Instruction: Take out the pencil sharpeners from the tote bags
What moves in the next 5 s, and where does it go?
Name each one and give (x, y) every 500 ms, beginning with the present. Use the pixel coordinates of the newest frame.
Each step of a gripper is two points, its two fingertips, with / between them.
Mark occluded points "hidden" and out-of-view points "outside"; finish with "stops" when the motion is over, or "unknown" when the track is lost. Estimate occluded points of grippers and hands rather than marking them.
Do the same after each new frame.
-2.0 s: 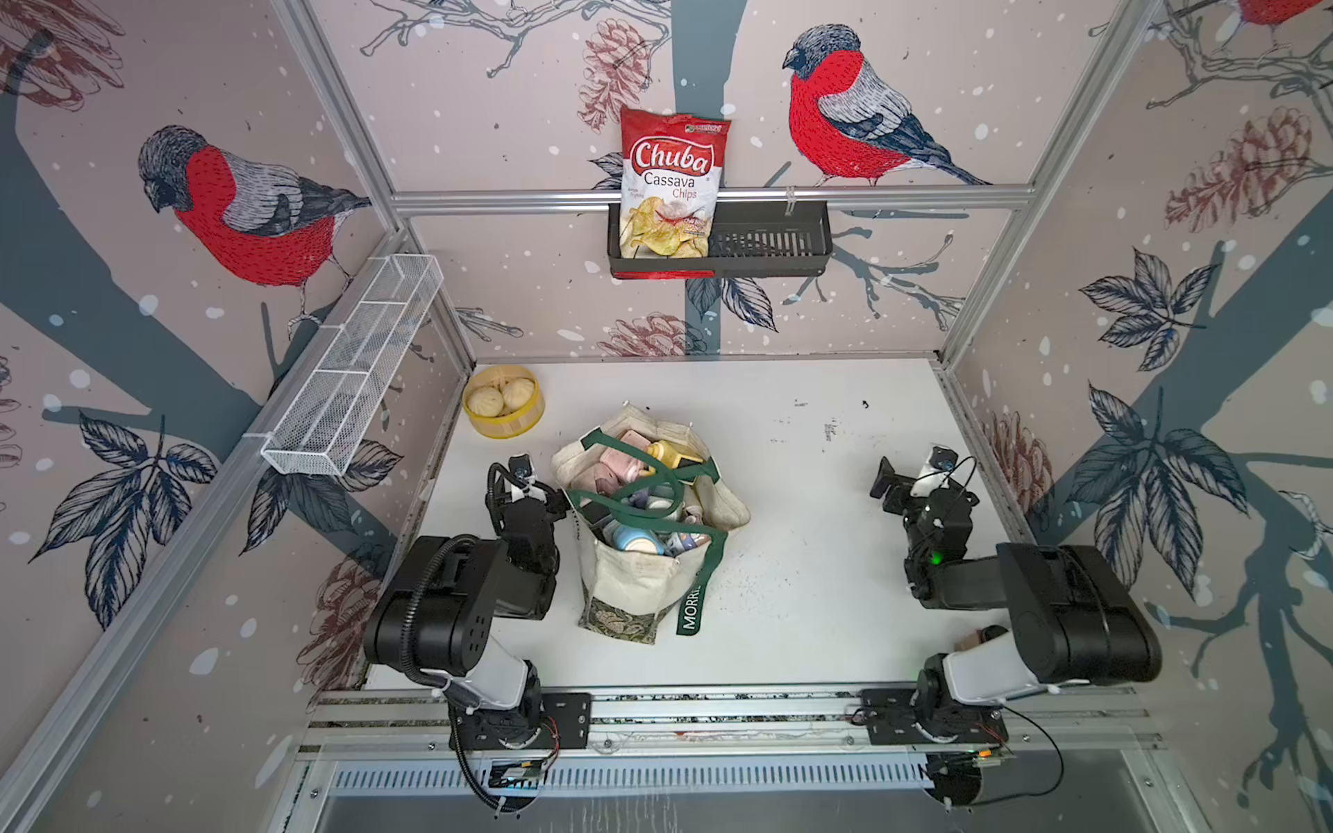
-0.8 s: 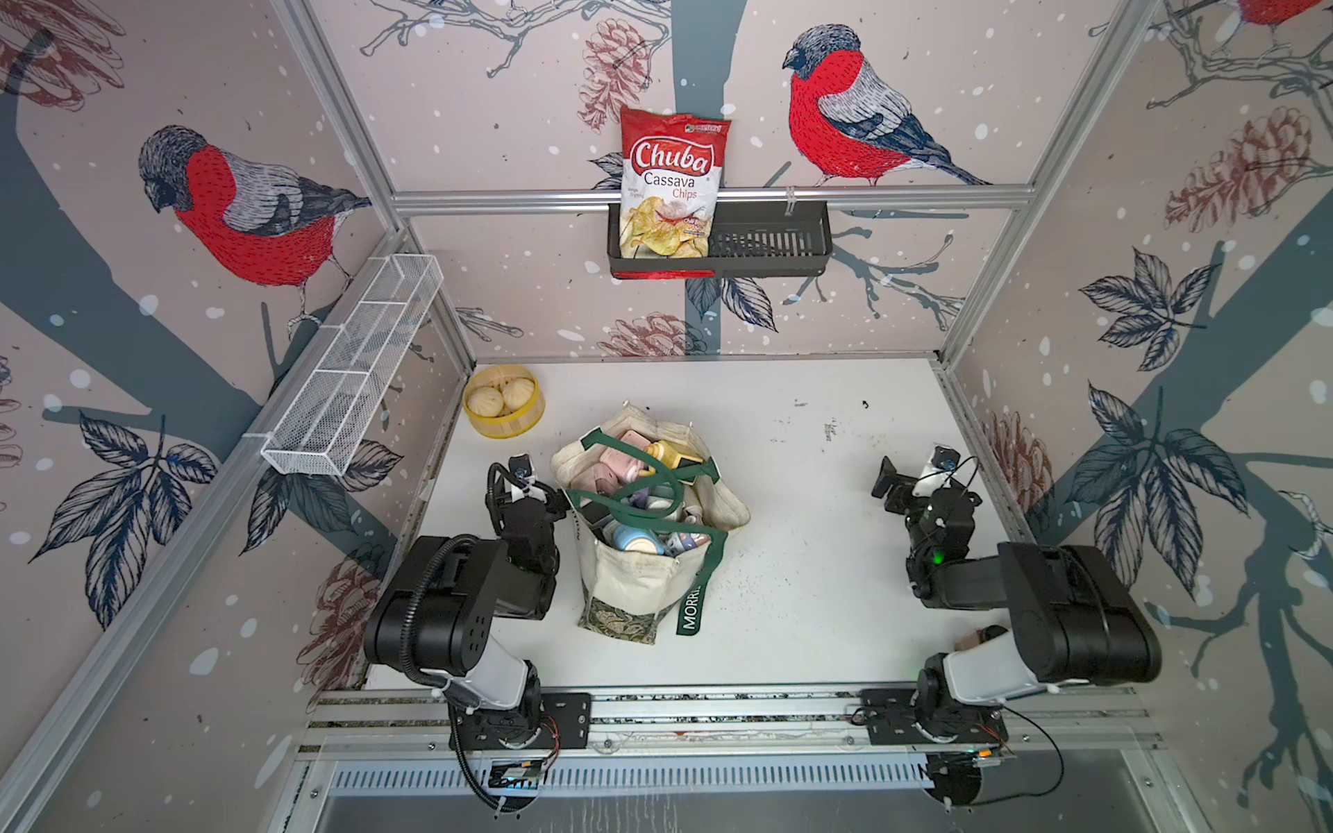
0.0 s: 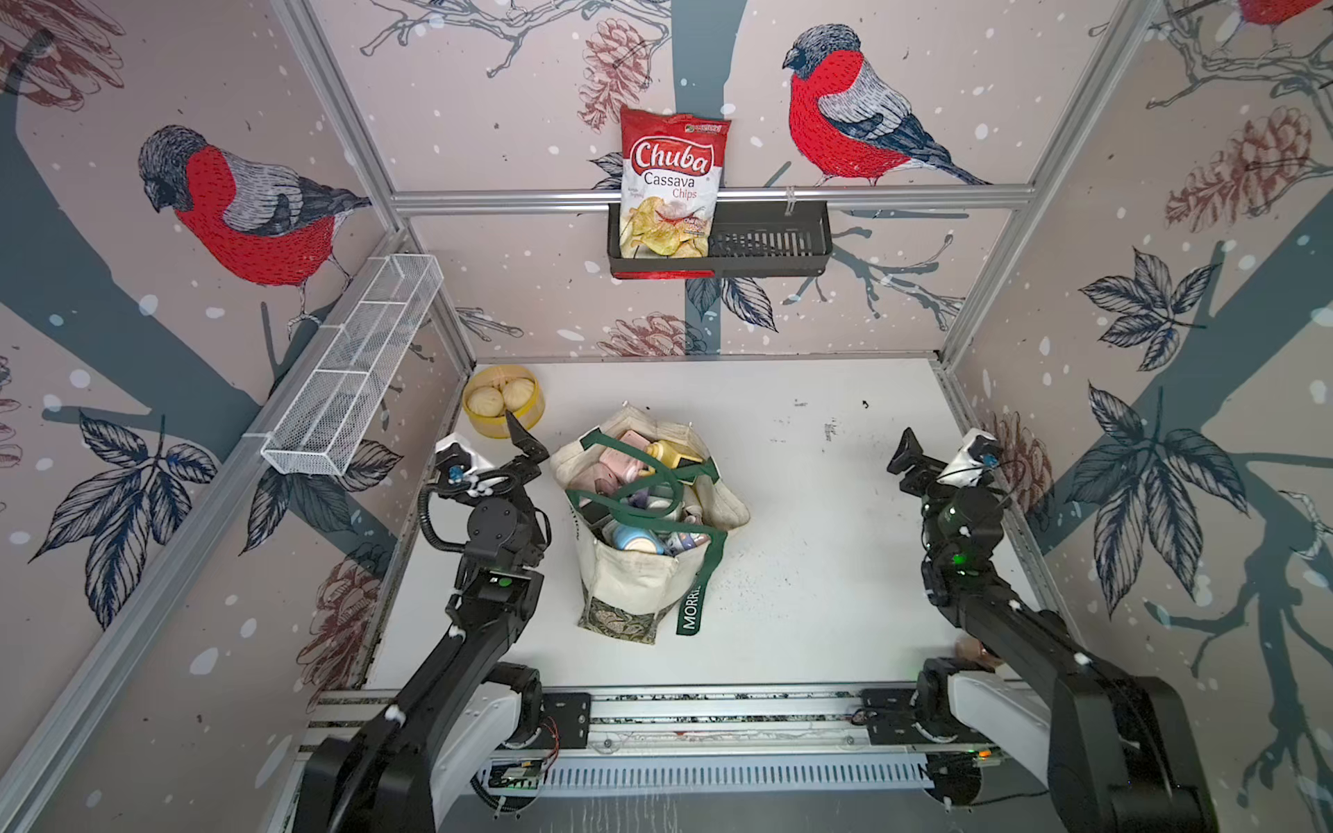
robot's left gripper: (454, 448)/(508, 416) (482, 428)/(535, 408) (518, 454)/(565, 447) (584, 447)/(623, 454) (622, 466)/(655, 465) (634, 454)/(664, 445) (652, 422)/(674, 410) (574, 394)/(603, 381) (476, 429)/(520, 408) (493, 445)/(538, 429) (522, 485)/(563, 475)
robot's right gripper: (908, 431)/(961, 449) (910, 428)/(949, 443) (854, 426)/(879, 431) (735, 466)/(764, 458) (736, 474)/(770, 467) (742, 482)/(775, 475) (741, 487)/(774, 481) (737, 491)/(771, 484) (734, 493)/(768, 486) (746, 472)/(781, 462) (647, 513)/(679, 481)

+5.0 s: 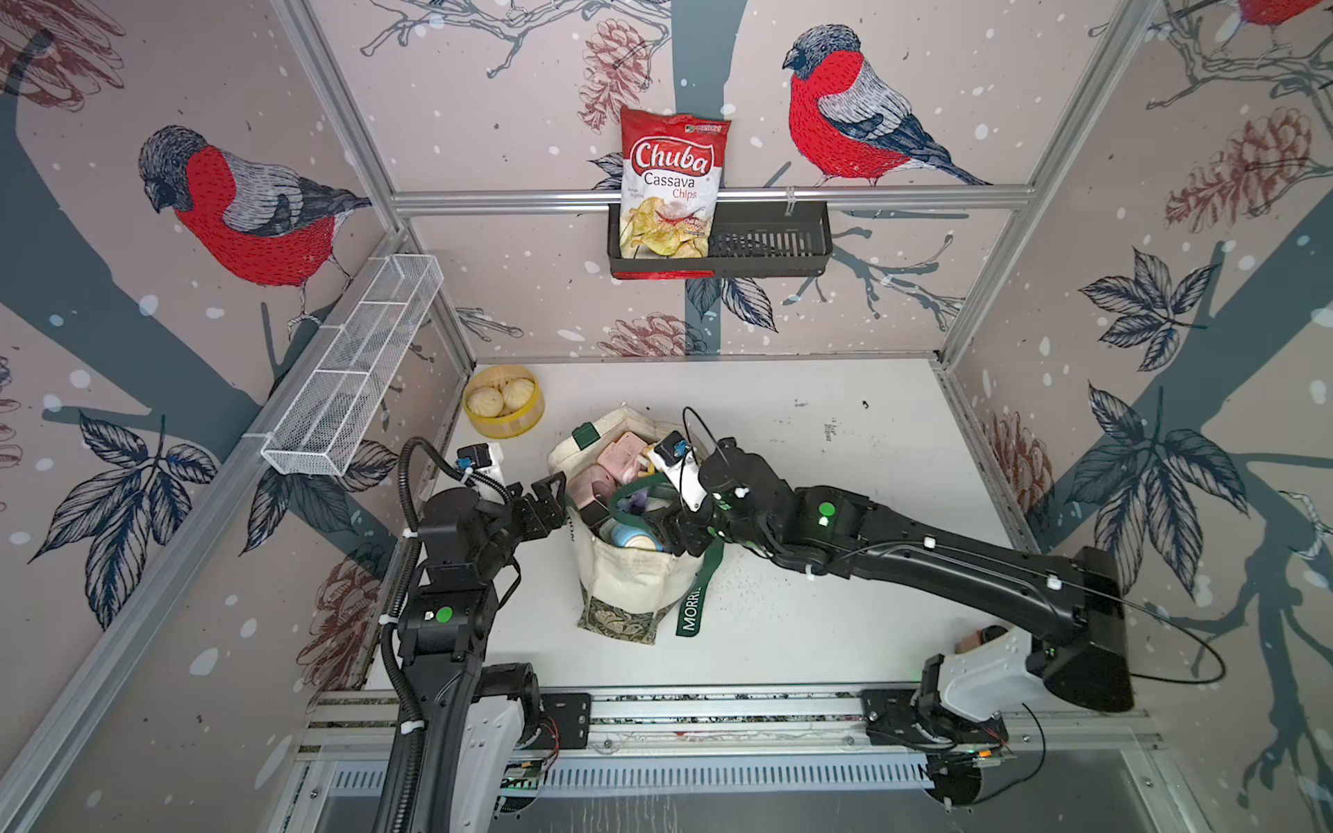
canvas tote bag with green handles: (644, 523) (644, 523) (644, 523) (648, 523) (646, 523) (648, 523) (648, 523) (645, 521) (641, 516) (633, 509) (626, 502)
blue pencil sharpener: (631, 537) (627, 535) (629, 535) (635, 533) (635, 533) (635, 533) (635, 533) (634, 531) (627, 524) (617, 519) (606, 513)
robot's left gripper: (522, 485)/(563, 475) (515, 485)/(557, 475) (517, 486)/(559, 476) (520, 486)/(561, 476) (522, 486)/(563, 477) (531, 446)/(570, 436) (543, 466)/(576, 457) (560, 465)/(562, 465) (576, 418)/(577, 418) (593, 393)/(594, 392) (595, 397)/(596, 396)
robot's right gripper: (647, 513)/(679, 481) (638, 523)/(664, 493) (647, 506)/(650, 502) (739, 486)/(744, 483) (791, 505)/(823, 500) (764, 519)/(797, 511) (741, 504)/(775, 498) (718, 495)/(747, 490) (713, 516)/(714, 516) (668, 540)/(680, 534) (698, 511)/(723, 487)

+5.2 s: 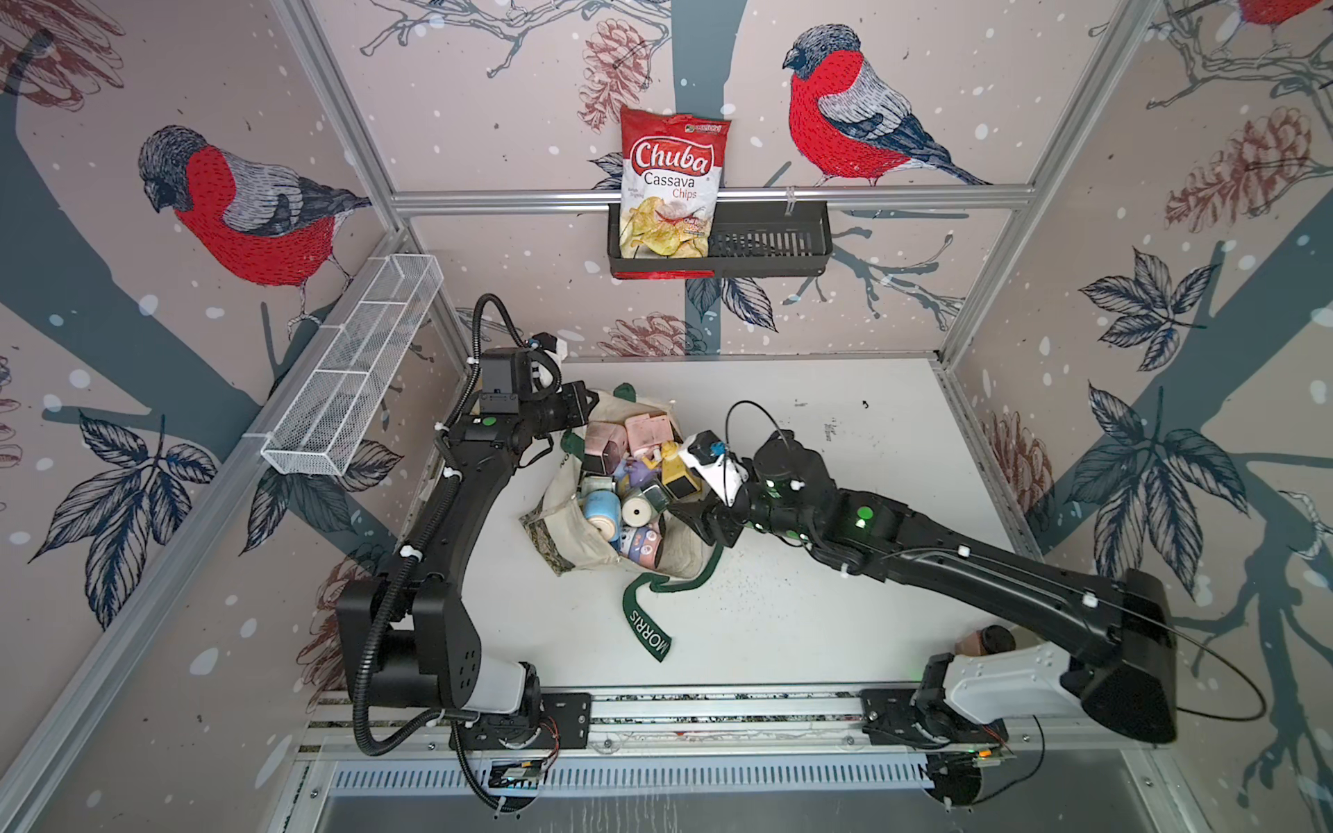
green pencil sharpener: (644, 506) hidden hidden hidden hidden hidden hidden hidden hidden (637, 479) (680, 443)
blue pencil sharpener: (602, 510) (599, 509) (596, 509) (594, 507) (593, 505) (579, 509) stops
yellow pencil sharpener: (677, 466) (675, 466) (674, 465) (673, 464) hidden (664, 463) hidden hidden hidden (652, 498) (652, 498)
robot's right gripper: (672, 506)/(695, 472) (646, 510)/(649, 463) (644, 530)/(634, 485) (637, 528)/(628, 485) (673, 510)/(668, 469) (655, 521)/(645, 479) (641, 517)/(636, 488) (638, 529)/(636, 494) (677, 486)/(690, 452) (647, 508)/(661, 476) (614, 503)/(630, 475)

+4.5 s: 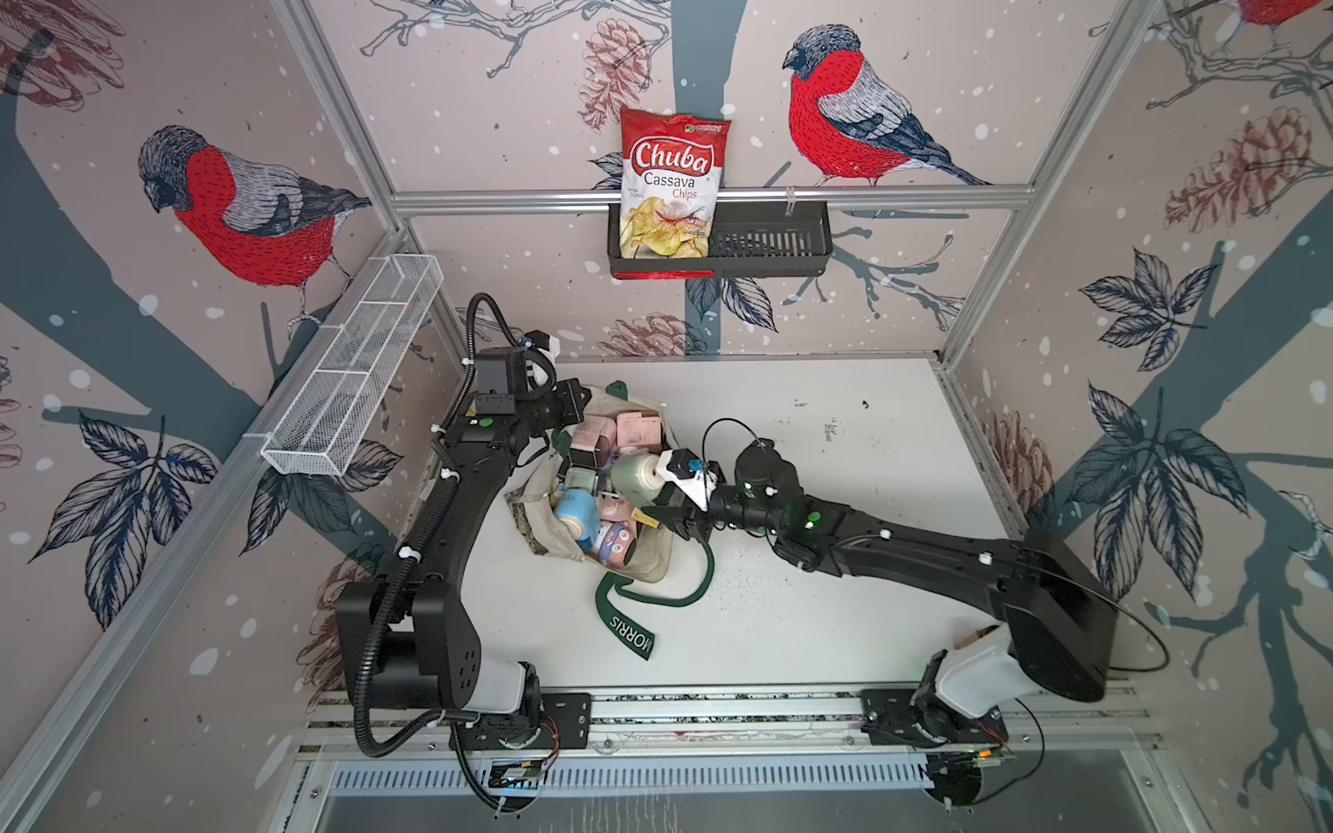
green pencil sharpener: (637, 479) (680, 443) (722, 408) (736, 395) (731, 399) stops
robot's right gripper: (647, 508)/(660, 476) (615, 503)/(630, 475) (731, 414)/(757, 402) (722, 410)/(746, 404) (717, 409)/(741, 407) (712, 426)/(738, 425) (707, 436)/(741, 432) (729, 416)/(768, 413) (701, 408)/(736, 394) (590, 458)/(626, 437) (557, 490)/(597, 478)

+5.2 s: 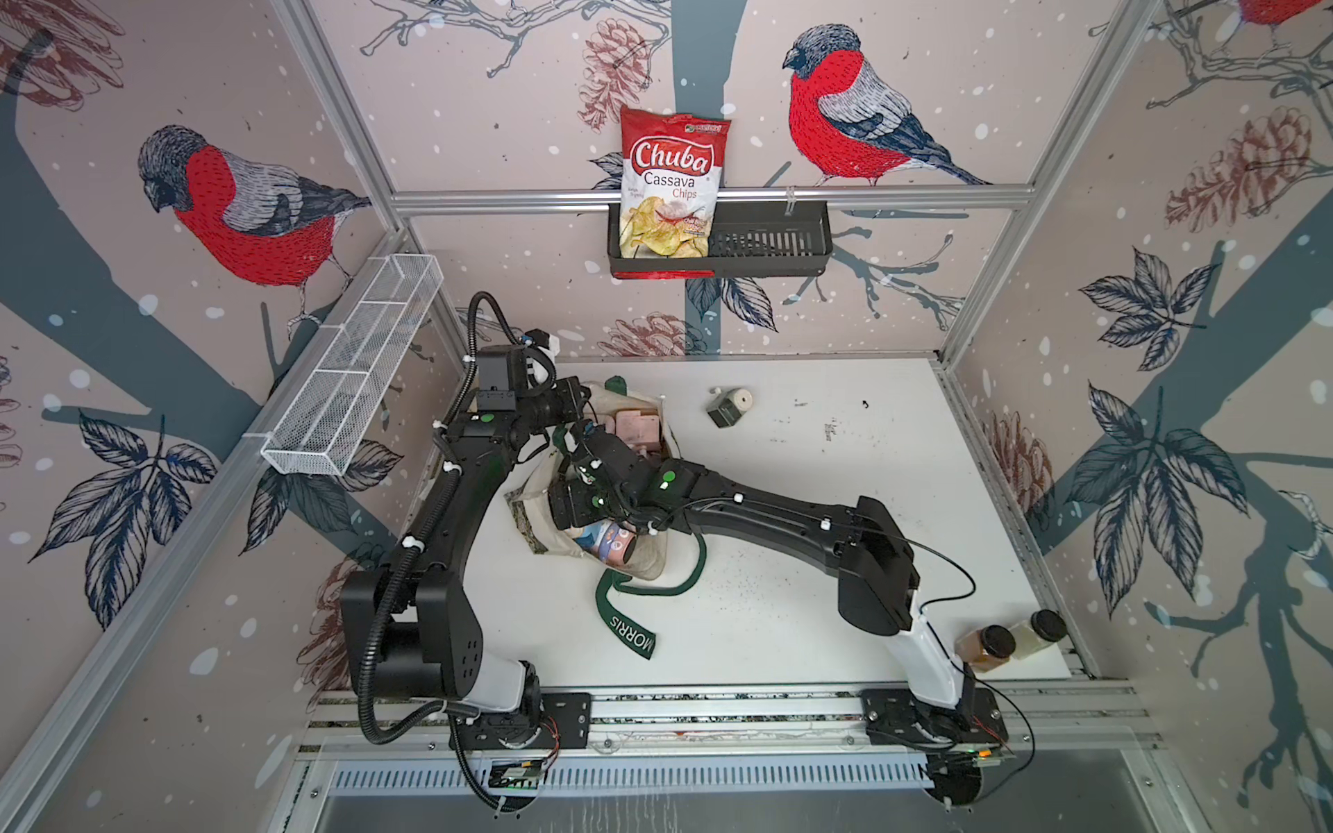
blue pencil sharpener: (581, 519) (596, 514) (597, 511) (598, 511) (624, 491) (714, 426) (792, 404) (779, 398) hidden (748, 404) (748, 404)
robot's right gripper: (546, 504)/(589, 491) (596, 526)/(638, 508) (592, 521)/(629, 500) (587, 529)/(610, 511) (605, 522)/(629, 497) (713, 425)/(741, 411) (783, 409)/(810, 413) (760, 405)/(785, 409) (740, 400)/(764, 401) (735, 400)/(759, 401) (739, 396)/(771, 396)

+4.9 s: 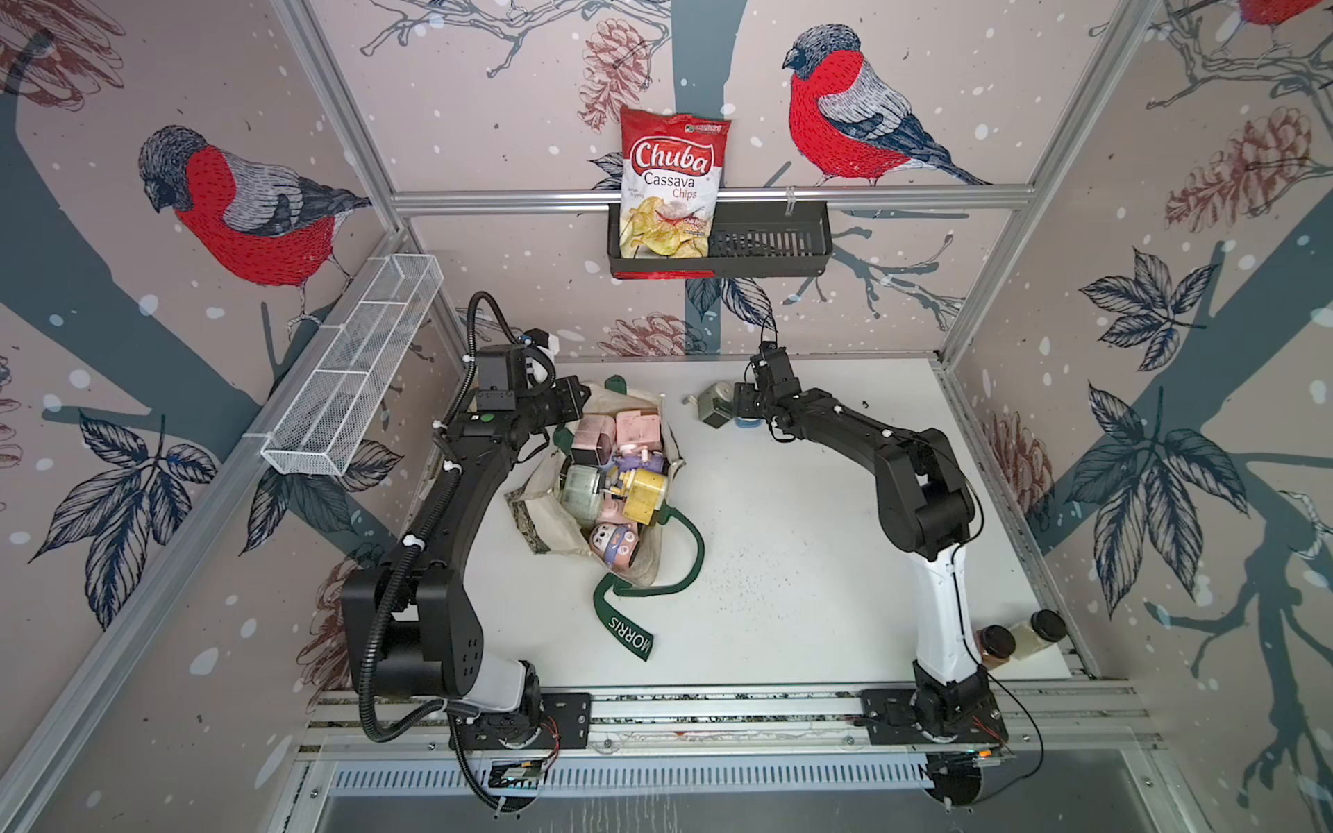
yellow pencil sharpener: (644, 496) (644, 496) (644, 496) (646, 497) (648, 502) (648, 513) (646, 519) (645, 502) (700, 456) (784, 419) (796, 419)
robot's right gripper: (737, 397)/(769, 398) (718, 390)/(752, 386) (631, 440)/(662, 416) (619, 476)/(646, 449) (629, 496)/(655, 464) (635, 530)/(652, 496) (636, 535)/(648, 511) (630, 525)/(643, 504) (691, 446)/(711, 433) (788, 429)/(812, 428) (783, 422)/(805, 421)

